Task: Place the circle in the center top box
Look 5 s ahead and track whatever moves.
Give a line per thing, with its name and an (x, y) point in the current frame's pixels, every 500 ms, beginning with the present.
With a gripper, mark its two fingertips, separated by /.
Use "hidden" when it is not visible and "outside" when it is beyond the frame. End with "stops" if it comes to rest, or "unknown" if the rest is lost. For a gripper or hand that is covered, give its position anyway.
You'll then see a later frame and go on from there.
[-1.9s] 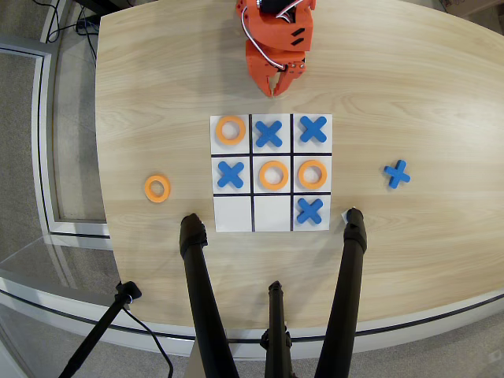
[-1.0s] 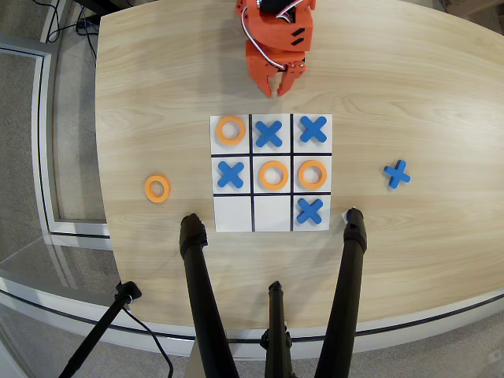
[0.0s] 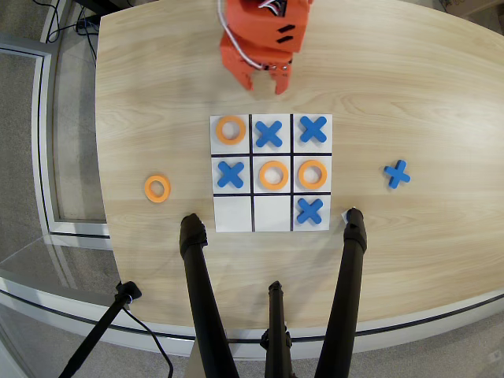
gripper: (255, 90)/(276, 93) (196, 154)/(219, 166) (147, 189)/(171, 207) (153, 184)/(178, 201) (156, 191)/(181, 208) (162, 193)/(186, 208) (161, 194)/(185, 210) (169, 173)/(191, 188) (164, 195)/(184, 211) (163, 175)/(179, 187) (171, 170)/(174, 172)

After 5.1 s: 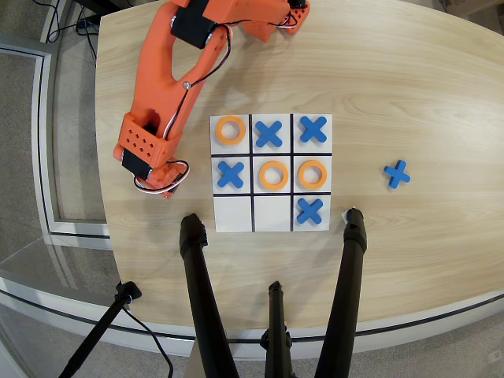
orange ring: hidden hidden hidden (289, 216) hidden hidden hidden hidden (270, 214) stops
gripper: (172, 169)/(174, 171) (187, 153)/(190, 155) (238, 189)/(242, 190) (301, 218)/(305, 218) (289, 213)/(292, 214) (285, 212)/(288, 213) (285, 218)/(288, 219) (278, 213)/(291, 217) (278, 196)/(307, 204) (272, 93)/(299, 93) (269, 93)/(270, 93)

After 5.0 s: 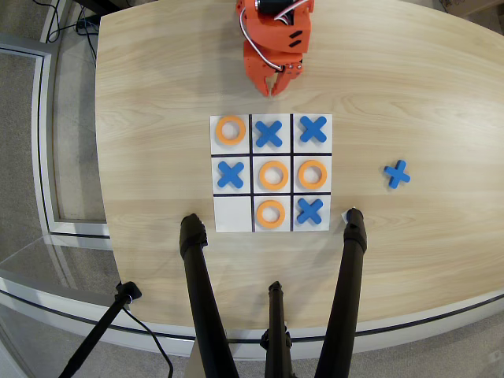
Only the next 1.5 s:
gripper: (269, 93)/(270, 93) (247, 90)/(247, 90) (194, 26)/(194, 26) (194, 20)/(194, 20)

